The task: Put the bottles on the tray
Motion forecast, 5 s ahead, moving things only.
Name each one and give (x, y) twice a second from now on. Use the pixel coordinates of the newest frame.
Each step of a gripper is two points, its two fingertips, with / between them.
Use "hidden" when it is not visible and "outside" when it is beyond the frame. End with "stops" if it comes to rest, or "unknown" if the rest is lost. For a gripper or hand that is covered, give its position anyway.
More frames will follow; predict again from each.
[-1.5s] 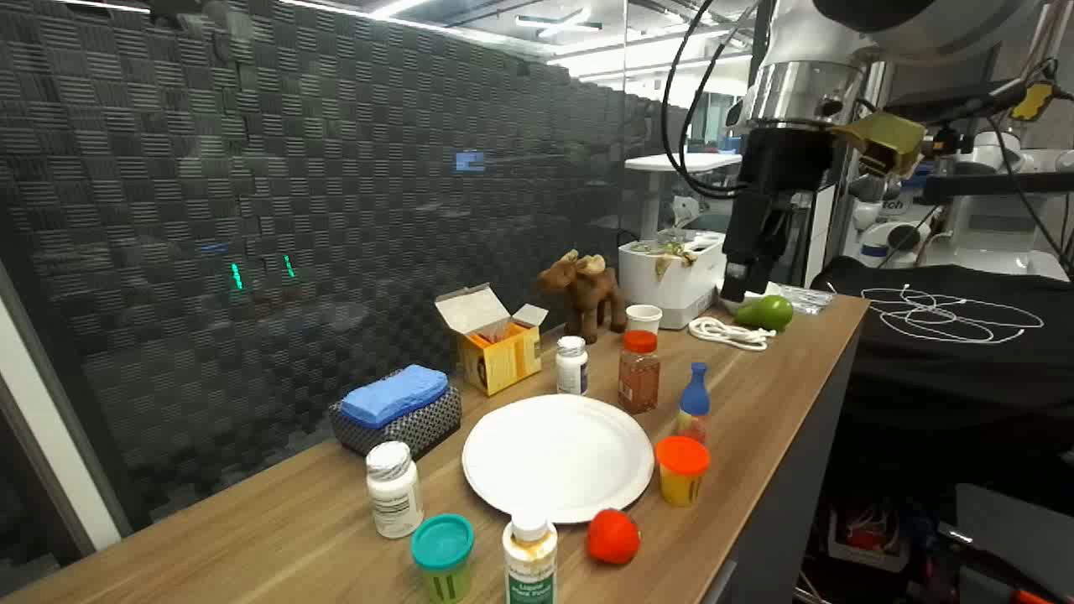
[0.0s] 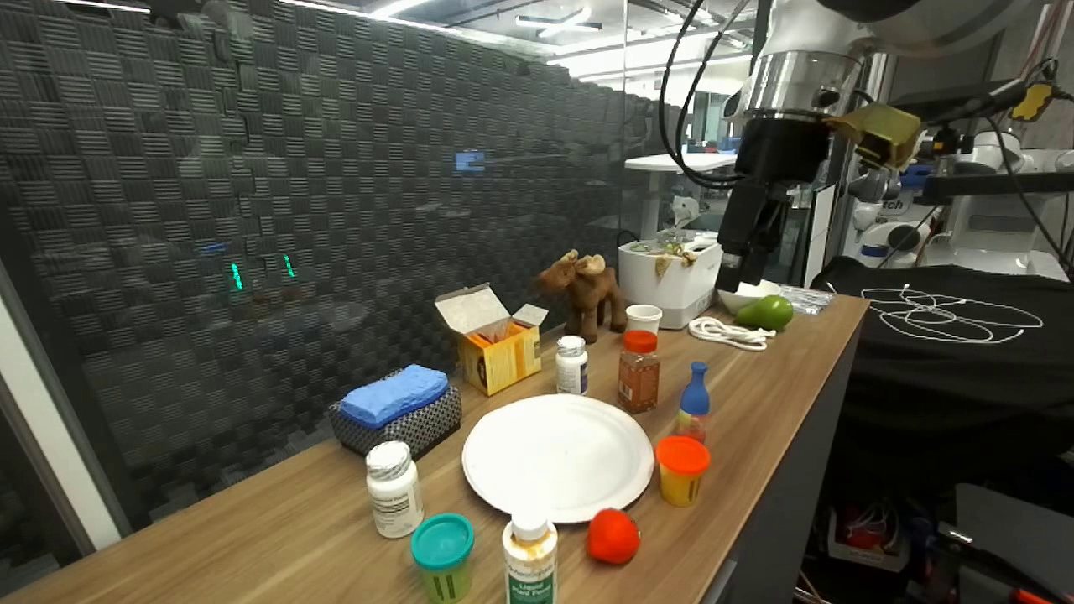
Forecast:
small white pill bottle: (572, 366) (572, 366) (572, 366) (572, 366) (572, 366) (573, 366) (573, 364) (562, 361) (546, 367) (547, 399) (535, 409)
gripper: (750, 285)/(729, 292) (714, 275)/(694, 290) (625, 280)/(603, 305) (585, 313)/(559, 337) (580, 330)/(553, 354) (594, 334)/(566, 356) (585, 345)/(571, 356) (578, 335)/(564, 348) (557, 350)/(543, 365) (564, 385)/(551, 403) (545, 384)/(531, 402)

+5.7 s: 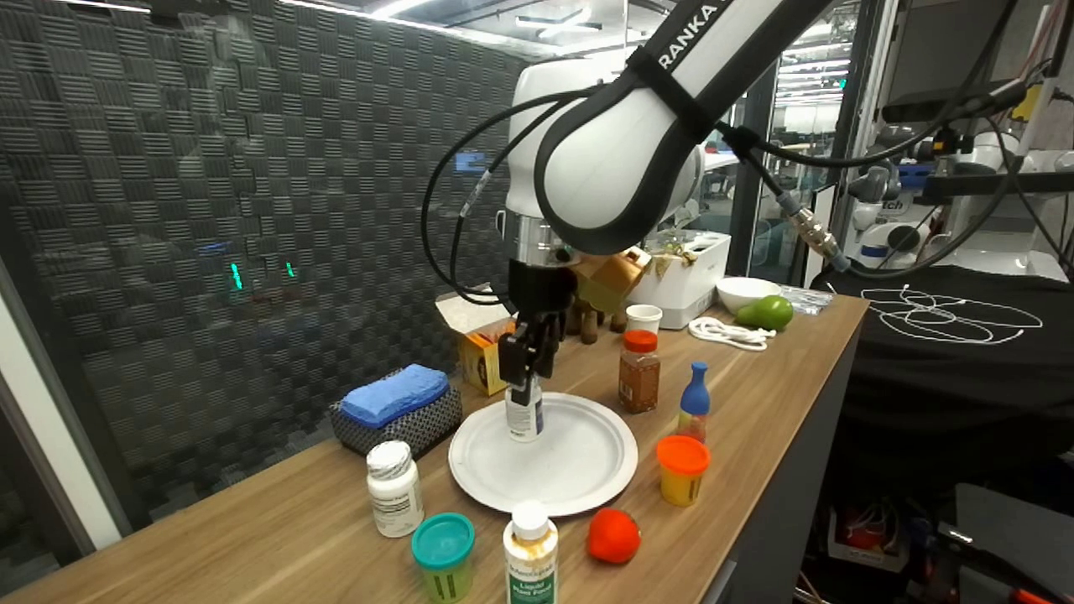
spice jar with red lid: (638, 371) (638, 371) (638, 371) (638, 371) (638, 371) (638, 371) (638, 371) (620, 357) (599, 363) (580, 382) (560, 400)
gripper: (543, 377)/(522, 402) (572, 324)/(541, 353) (659, 298)/(622, 323) (684, 313)/(642, 338) (675, 331)/(630, 353) (657, 334)/(615, 352) (648, 342)/(625, 352) (635, 324)/(611, 334) (602, 339)/(577, 352) (584, 369)/(562, 385) (561, 367)/(539, 384)

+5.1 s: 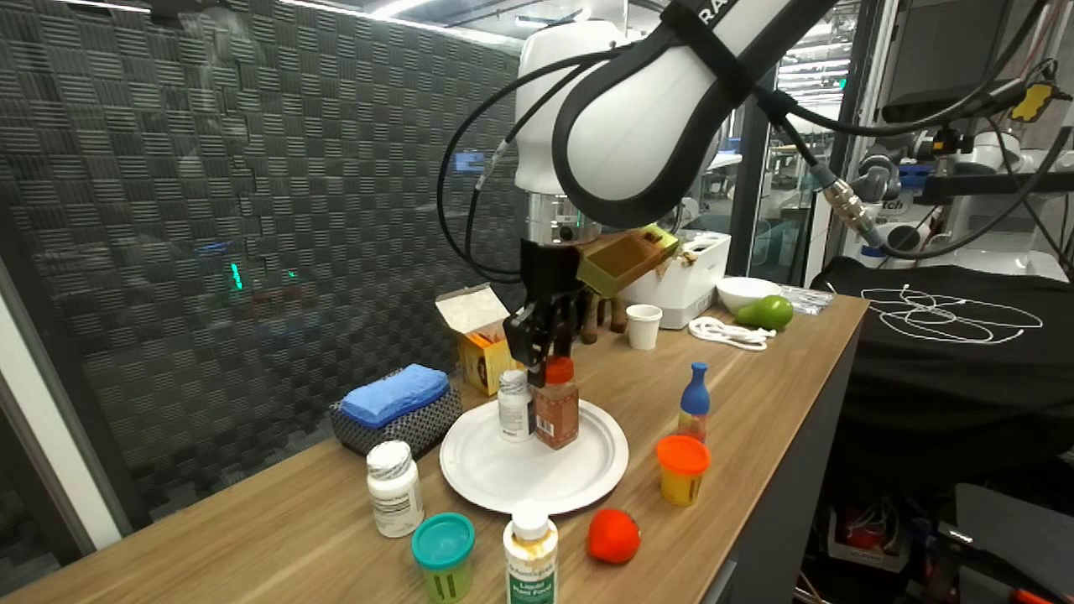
large white pill bottle: (394, 490) (394, 490) (394, 490) (394, 490) (394, 490) (394, 490) (394, 490) (394, 480) (392, 458) (409, 434) (464, 408)
gripper: (559, 366)/(538, 383) (560, 350)/(541, 369) (560, 358)/(541, 376) (556, 345)/(523, 375) (502, 342)/(454, 384) (474, 435)/(425, 493) (431, 448)/(379, 506) (410, 442)/(372, 484) (404, 443)/(381, 472) (410, 384)/(387, 410) (470, 372)/(450, 394)

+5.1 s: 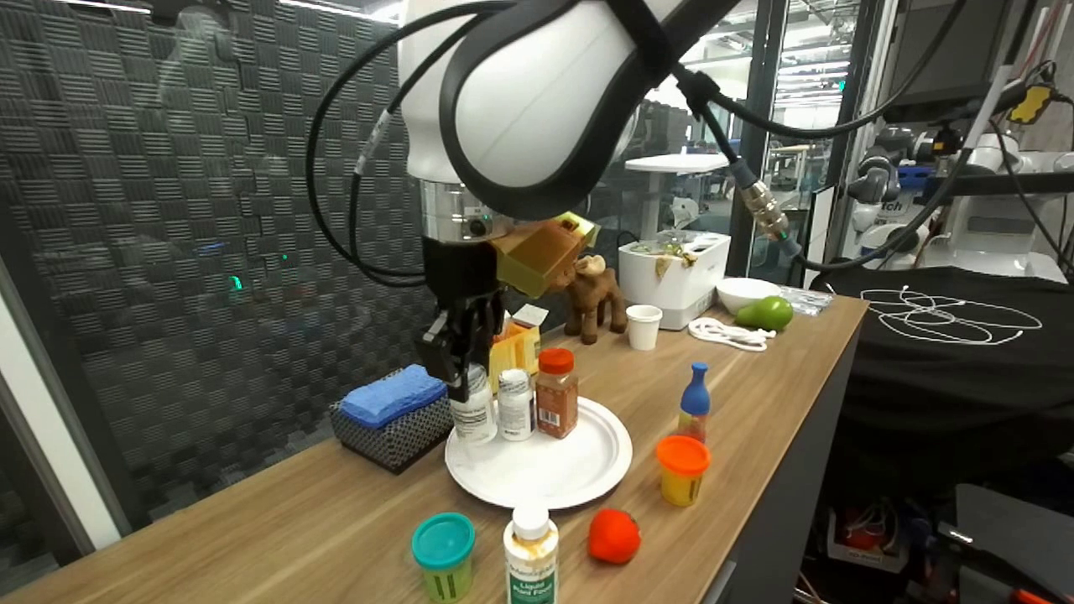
large white pill bottle: (472, 404) (491, 418) (488, 430) (478, 435) (478, 433) (480, 432) (480, 431) (480, 431) hidden hidden (480, 431)
gripper: (478, 374)/(459, 396) (505, 386)/(487, 406) (496, 399)/(477, 419) (485, 407)/(467, 428) (483, 404)/(467, 427) (487, 383)/(457, 427) (470, 387)/(431, 439) (490, 469)/(455, 546) (483, 518)/outside (469, 510)/(442, 602) (449, 517)/(426, 592)

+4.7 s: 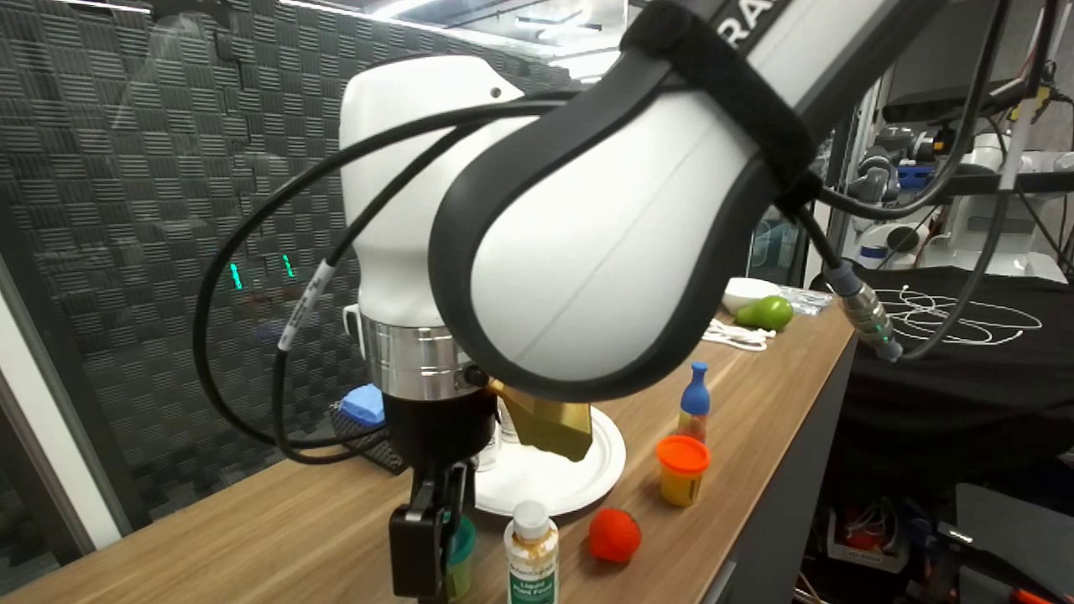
green tub with teal lid: (445, 559) (442, 559) (440, 504) (463, 453) (500, 434) (519, 445) (517, 461) stops
gripper: (461, 506)/(434, 597) (442, 528)/(425, 581) (437, 482)/(420, 529) (462, 421)/(444, 460) (503, 413)/(486, 446) (522, 422)/(505, 454) (522, 441)/(502, 472) (521, 428)/(489, 476) (533, 396)/(494, 448) (565, 374)/(523, 425) (574, 438)/(530, 510)

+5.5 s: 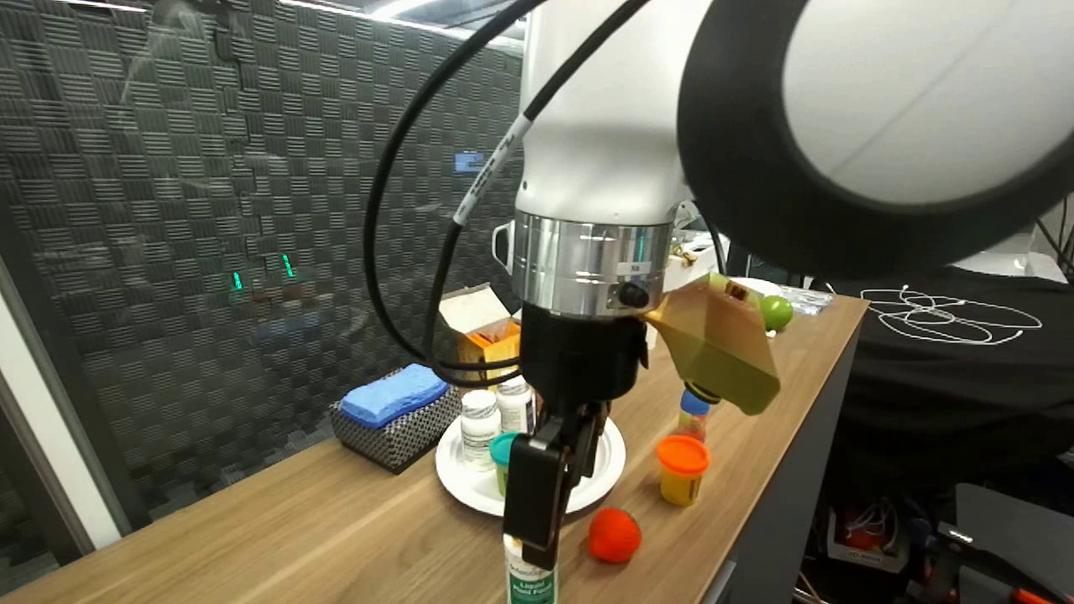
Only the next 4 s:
plant food bottle with green label: (530, 565) (530, 565) (528, 559) (511, 511) (497, 410) (516, 367) (521, 369) (530, 384) (532, 398)
gripper: (576, 473)/(539, 556) (560, 481)/(527, 564) (537, 501)/(523, 536) (516, 474)/(503, 499) (505, 343)/(490, 360) (528, 323)/(514, 338) (528, 331)/(514, 345) (537, 350)/(523, 364) (537, 362)/(523, 376)

